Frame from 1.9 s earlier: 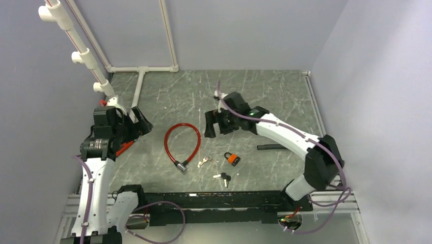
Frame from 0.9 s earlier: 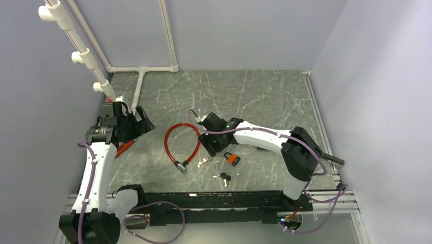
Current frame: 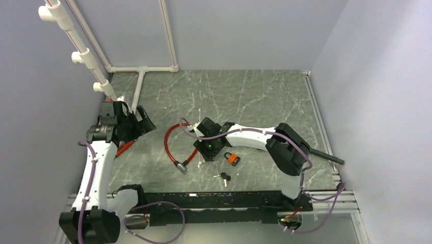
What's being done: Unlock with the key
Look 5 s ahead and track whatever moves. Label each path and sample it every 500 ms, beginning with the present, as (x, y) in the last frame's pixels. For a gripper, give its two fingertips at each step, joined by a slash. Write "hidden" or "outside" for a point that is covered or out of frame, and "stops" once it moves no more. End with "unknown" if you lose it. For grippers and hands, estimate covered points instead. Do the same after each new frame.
silver keys on ring: (205, 161) (205, 161) (205, 161) (205, 161) (205, 161) (205, 161) (204, 160) (203, 159) (208, 157) (212, 157) (214, 158)
robot's left gripper: (137, 136)/(155, 127) (137, 136)/(155, 127) (144, 135)/(160, 126) (160, 135)/(171, 127) (152, 123)/(165, 118) (142, 130)/(157, 125) stops
robot's right gripper: (206, 161)/(211, 155) (207, 159)/(208, 157) (207, 151)/(207, 151) (207, 140)/(207, 139) (202, 152)/(209, 146) (210, 159)/(215, 151) (207, 159)/(211, 151) (203, 159)/(206, 151) (203, 155)/(204, 155) (208, 155)/(211, 151) (209, 155)/(212, 151)

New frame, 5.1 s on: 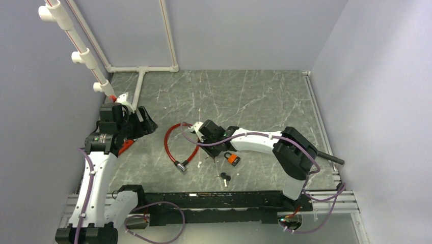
silver keys on ring: (214, 158) (215, 157) (207, 138) (209, 133) (210, 133) (209, 133) (208, 134) (205, 133) (202, 139) stops
robot's left gripper: (141, 131)/(156, 125) (144, 131)/(159, 125) (177, 131)/(187, 130) (199, 129)/(205, 131) (204, 131)/(208, 133) (204, 132)/(208, 134) (207, 134)/(207, 134) (202, 128)/(202, 128) (199, 140)/(199, 140) stops
robot's right gripper: (209, 155)/(212, 152) (212, 153)/(212, 153) (211, 137)/(211, 137) (212, 133)/(212, 133) (212, 133)/(212, 132) (212, 132)/(212, 132) (211, 133)/(213, 131) (211, 137)/(221, 119) (208, 141)/(211, 129) (204, 143)/(204, 136) (202, 142)/(202, 138)

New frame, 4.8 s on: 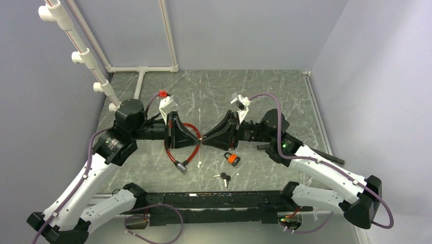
silver keys on ring: (202, 140) (202, 141) (202, 141) (202, 140) (202, 140) (201, 139) (201, 139) (202, 141) (204, 139) (207, 136) (216, 124)
robot's left gripper: (200, 142)/(200, 142) (200, 142)/(200, 142) (199, 142)/(199, 142) (198, 139)/(198, 139) (197, 138)/(197, 138) (197, 138)/(197, 138) (197, 139)/(197, 139) (197, 140)/(197, 140) (189, 130)/(198, 143) (167, 128)/(184, 133) (157, 144)/(174, 138)
robot's right gripper: (202, 142)/(202, 137) (200, 141)/(200, 140) (201, 140)/(201, 139) (202, 144)/(203, 140) (203, 149)/(204, 137) (199, 143)/(201, 136) (199, 140)/(200, 136) (200, 137)/(200, 137) (204, 136)/(204, 136) (207, 134)/(208, 134) (221, 115)/(221, 115)

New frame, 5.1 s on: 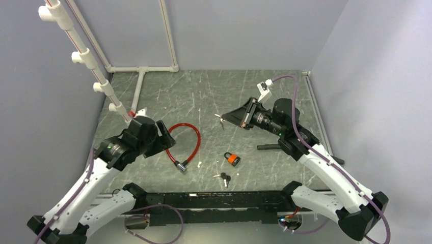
silver keys on ring: (220, 120) (226, 129) (228, 131) (230, 133) (234, 137) (236, 140) (234, 145) (231, 149) (228, 150) (224, 151) (218, 154)
red cable lock: (182, 146) (182, 146) (182, 146) (190, 146) (198, 143) (202, 138) (203, 137) (203, 136) (204, 133) (204, 130) (206, 127)
robot's left gripper: (160, 149)/(175, 141) (166, 167)/(178, 158) (172, 164)/(179, 158) (180, 161)/(181, 161) (189, 156)/(189, 156) (193, 152)/(193, 152) (194, 150)/(194, 150) (195, 148)/(195, 148) (197, 147)/(197, 147) (198, 144)/(199, 143) (201, 141)/(201, 141)
robot's right gripper: (222, 116)/(223, 116) (228, 125)/(228, 126) (230, 129)/(230, 129) (232, 128)/(232, 128) (236, 134)/(237, 134) (239, 137)/(239, 137) (236, 143)/(236, 143) (233, 147)/(233, 147) (230, 148)/(231, 148) (225, 148)/(226, 149) (219, 152)/(220, 152)

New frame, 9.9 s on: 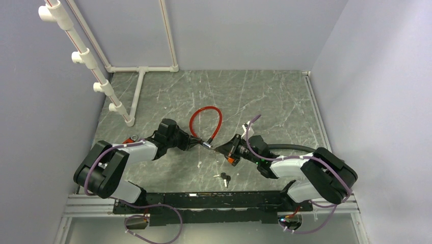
red cable lock: (205, 127) (205, 127) (204, 127) (204, 127) (203, 127) (202, 126) (199, 125) (198, 124) (197, 123) (197, 121) (205, 121)
robot's right gripper: (216, 149)/(216, 149) (215, 149)/(216, 149) (215, 148)/(215, 148) (215, 148)/(215, 148) (214, 148)/(214, 148) (214, 145)/(214, 145) (213, 142)/(213, 142) (213, 141)/(213, 141) (212, 140)/(213, 140) (211, 143)/(211, 143) (207, 148)/(208, 148)

